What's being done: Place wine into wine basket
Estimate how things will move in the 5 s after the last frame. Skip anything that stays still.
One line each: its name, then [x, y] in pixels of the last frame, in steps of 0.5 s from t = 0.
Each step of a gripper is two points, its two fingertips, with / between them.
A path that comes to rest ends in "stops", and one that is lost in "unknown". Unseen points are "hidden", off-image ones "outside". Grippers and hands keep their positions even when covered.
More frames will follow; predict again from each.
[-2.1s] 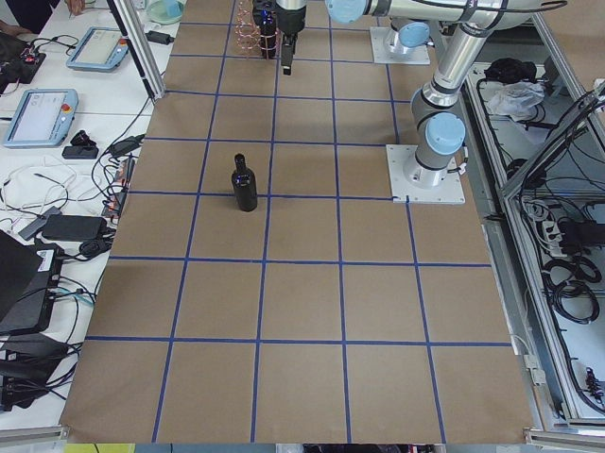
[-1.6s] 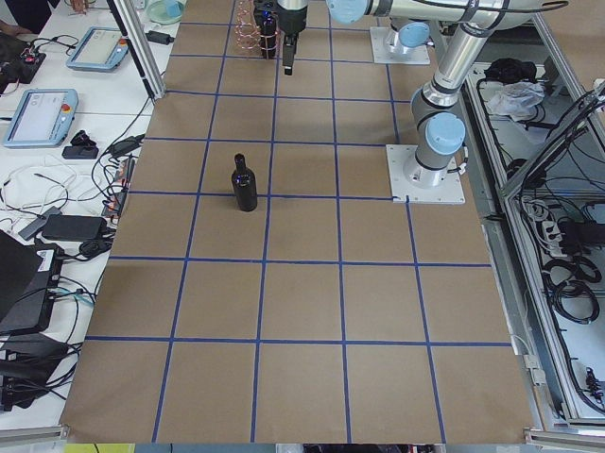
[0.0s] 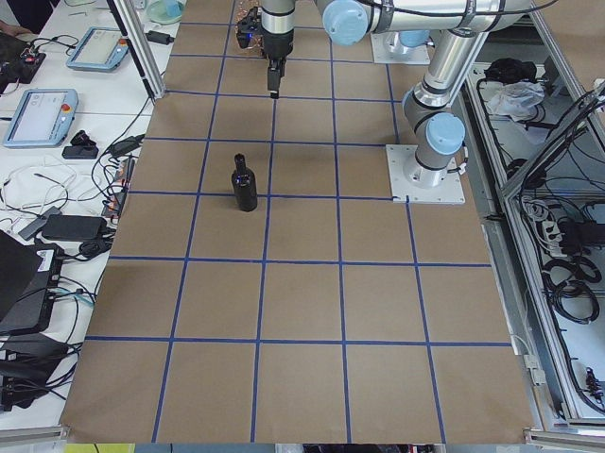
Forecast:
dark wine bottle: [244, 185] [244, 185] [244, 185] [244, 185] [244, 185] [244, 185] [244, 185] [244, 185] [243, 181] [246, 156] [251, 128]
robot's left gripper: [274, 99]/[280, 79] [250, 124]/[255, 101] [231, 156]/[237, 131] [230, 172]/[236, 147] [234, 176]/[239, 154] [235, 175]/[239, 157] [238, 176]/[242, 162] [241, 174]/[243, 164] [240, 169]/[242, 160] [242, 147]/[244, 139] [250, 108]/[252, 101]

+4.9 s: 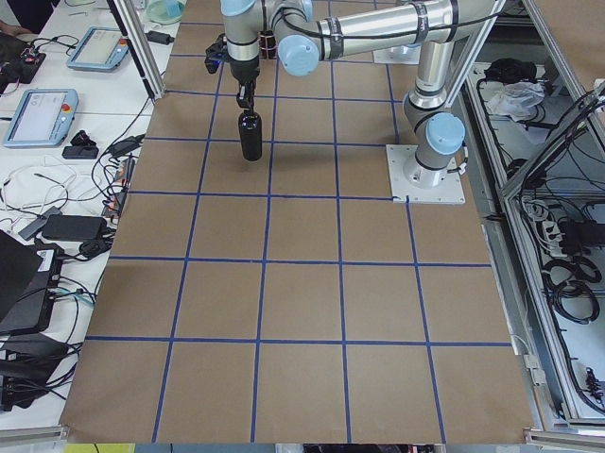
dark wine bottle: [250, 131] [259, 103] [270, 83] [284, 79] [298, 75] [306, 77] [311, 80] stops
robot's left gripper: [249, 112]/[251, 105] [257, 86]/[258, 79] [271, 61]/[272, 55] [289, 55]/[290, 48] [300, 56]/[301, 50] [308, 61]/[308, 55] [311, 64]/[312, 59] [312, 66]/[313, 60] [311, 64]/[313, 51] [303, 49]/[305, 31] [281, 47]/[284, 27]

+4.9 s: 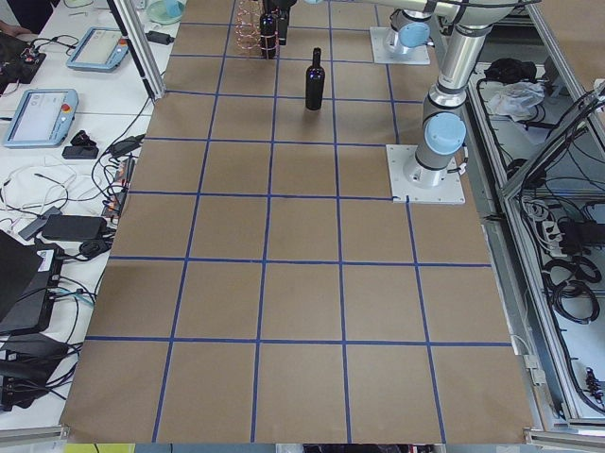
dark wine bottle: [315, 82] [315, 82] [315, 82] [315, 82] [315, 82] [313, 79] [310, 73] [306, 67] [300, 54] [289, 29] [279, 5]
robot's left gripper: [284, 45]/[286, 25] [269, 68]/[275, 48] [275, 75]/[280, 55] [279, 74]/[282, 54] [280, 76]/[283, 56] [281, 77]/[282, 57] [282, 78]/[281, 58] [283, 76]/[283, 55] [299, 69]/[297, 48] [306, 62]/[305, 42] [307, 61]/[306, 41]
robot's right gripper: outside outside outside [300, 34]/[306, 20] [313, 63]/[317, 48] [314, 67]/[317, 54] [313, 65]/[315, 56] [311, 59]/[312, 53] [302, 26]/[304, 21] outside outside

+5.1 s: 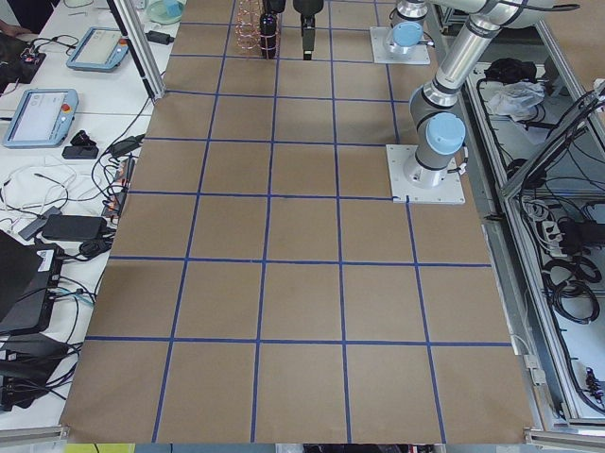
dark wine bottle: [277, 1] [273, 3] [268, 6] [268, 15] [268, 21] stops

